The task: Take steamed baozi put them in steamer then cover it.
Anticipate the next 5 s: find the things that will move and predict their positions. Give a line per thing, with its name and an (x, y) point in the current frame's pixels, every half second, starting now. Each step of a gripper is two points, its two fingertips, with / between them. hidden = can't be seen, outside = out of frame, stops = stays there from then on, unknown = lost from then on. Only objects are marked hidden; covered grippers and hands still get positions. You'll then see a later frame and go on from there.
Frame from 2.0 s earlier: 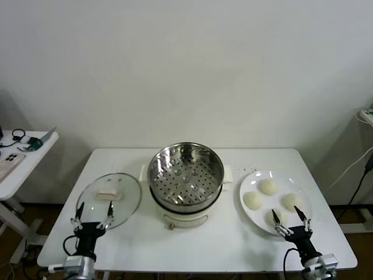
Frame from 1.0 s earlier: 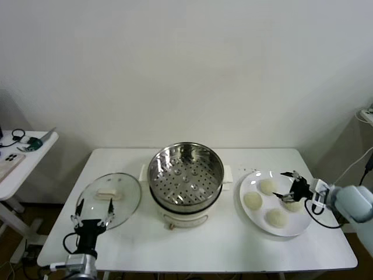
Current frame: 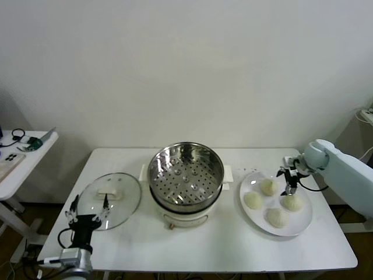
white baozi: (269, 187) (268, 185) (268, 183) (268, 180) (248, 154) (217, 136) (194, 155) (188, 165) stops
robot's right gripper: (274, 178)/(278, 197) (268, 179)/(271, 197) (266, 180)/(270, 196) (263, 171)/(268, 187) (239, 138)/(251, 153) (203, 136)/(221, 145) (182, 157)/(201, 161) (178, 166)/(197, 169) (177, 165)/(198, 169) (202, 148)/(222, 159) (247, 148)/(258, 168)

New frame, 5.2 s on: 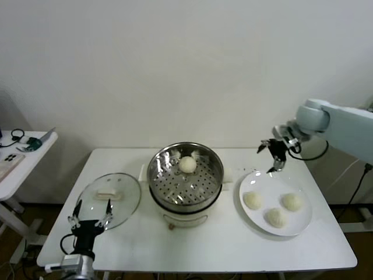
white baozi: (253, 200) (253, 200) (253, 200) (253, 200) (254, 190) (255, 177) (237, 138) (200, 150) (176, 164) (171, 179) (169, 181)
robot's right gripper: (260, 159)/(268, 179) (264, 184)/(269, 204) (253, 191)/(257, 211) (250, 192)/(254, 211) (251, 193)/(254, 209) (252, 168)/(254, 184) (232, 131)/(234, 149) (190, 139)/(192, 157) (169, 164)/(172, 181) (167, 174)/(171, 192) (170, 169)/(174, 188)

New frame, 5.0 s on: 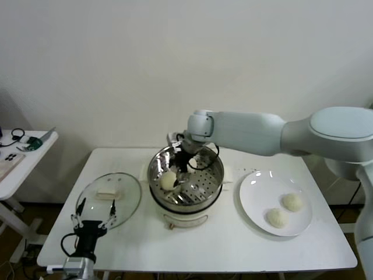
white baozi: (277, 218) (277, 218) (277, 218) (277, 218) (277, 218) (277, 218) (275, 214) (268, 187) (244, 161) (210, 164) (193, 187)
robot's left gripper: (83, 202)/(111, 202) (84, 201)/(112, 202) (85, 202)/(113, 203) (83, 205)/(110, 205) (82, 207)/(109, 207) (82, 208)/(109, 207) (81, 208)/(109, 207) (81, 208)/(109, 207) (83, 209)/(110, 209) (82, 211)/(109, 210) (81, 212)/(108, 212)
robot's right gripper: (170, 169)/(174, 188) (206, 153)/(214, 173) (252, 167)/(261, 188) (272, 194)/(282, 215) (274, 207)/(284, 229) (272, 209)/(281, 230) (271, 210)/(279, 228) (262, 184)/(273, 200) (236, 153)/(253, 166) (197, 165)/(218, 170) (180, 191)/(201, 192)

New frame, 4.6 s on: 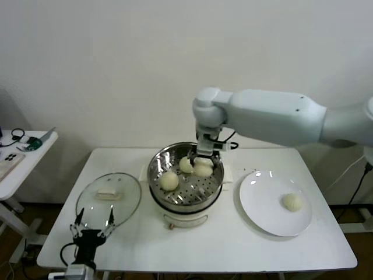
white baozi: (203, 168) (190, 191) (189, 194) stops
white baozi: (293, 202) (293, 202) (293, 202) (293, 202) (293, 202) (293, 202) (293, 202) (293, 202) (293, 202) (281, 186) (267, 166)
robot's left gripper: (82, 211)/(109, 211) (81, 213)/(108, 212) (81, 213)/(109, 212) (82, 212)/(110, 212) (84, 209)/(111, 209) (85, 207)/(113, 207) (85, 209)/(112, 209) (85, 210)/(112, 211) (85, 210)/(112, 210) (85, 210)/(112, 210) (92, 205)/(119, 205)
robot's right gripper: (192, 170)/(213, 174) (179, 194)/(200, 195) (176, 200)/(199, 200) (178, 193)/(202, 194) (206, 163)/(227, 174) (254, 160)/(267, 179) (284, 182)/(293, 203) (290, 192)/(298, 212) (289, 195)/(295, 213) (288, 193)/(293, 209) (266, 162)/(267, 178)

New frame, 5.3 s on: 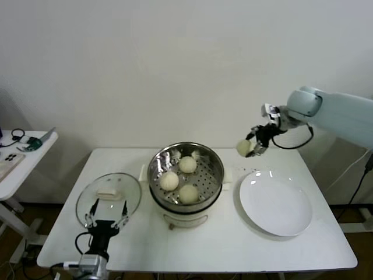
white baozi: (245, 148) (218, 146) (203, 164) (204, 173) (205, 177) stops
robot's left gripper: (96, 202)/(122, 204) (101, 200)/(127, 203) (98, 202)/(124, 205) (96, 203)/(122, 205) (96, 203)/(122, 205) (94, 203)/(120, 205) (92, 199)/(119, 202) (90, 195)/(117, 199) (83, 192)/(108, 201) (81, 189)/(95, 203) (95, 190)/(103, 205)
robot's right gripper: (246, 144)/(247, 160) (219, 141)/(220, 158) (203, 159)/(205, 176) (203, 168)/(206, 185) (204, 169)/(208, 188) (204, 164)/(208, 183) (196, 139)/(195, 161) (213, 117)/(202, 137) (254, 120)/(234, 132) (290, 154)/(267, 158) (295, 167)/(273, 170)

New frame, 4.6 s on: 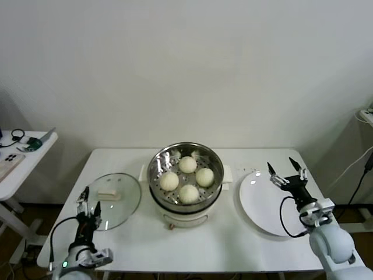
glass lid with white handle: (109, 201) (109, 201) (109, 201) (109, 200) (109, 199) (108, 200) (103, 199) (93, 193) (89, 179) (108, 172) (140, 169)
robot's left gripper: (83, 189)/(95, 204) (97, 190)/(104, 204) (101, 184)/(106, 198) (100, 178)/(105, 192) (102, 180)/(106, 190) (107, 185)/(107, 187) (102, 184)/(102, 185) (90, 178)/(91, 180) (79, 162)/(80, 163) (91, 151)/(93, 153) (133, 150)/(134, 152)
robot's right gripper: (292, 158)/(270, 162) (295, 168)/(273, 171) (299, 170)/(276, 173) (297, 172)/(275, 176) (296, 174)/(273, 178) (294, 176)/(272, 179) (295, 175)/(272, 179) (297, 173)/(275, 177) (297, 172)/(275, 176) (291, 171)/(270, 176) (295, 173)/(273, 177)

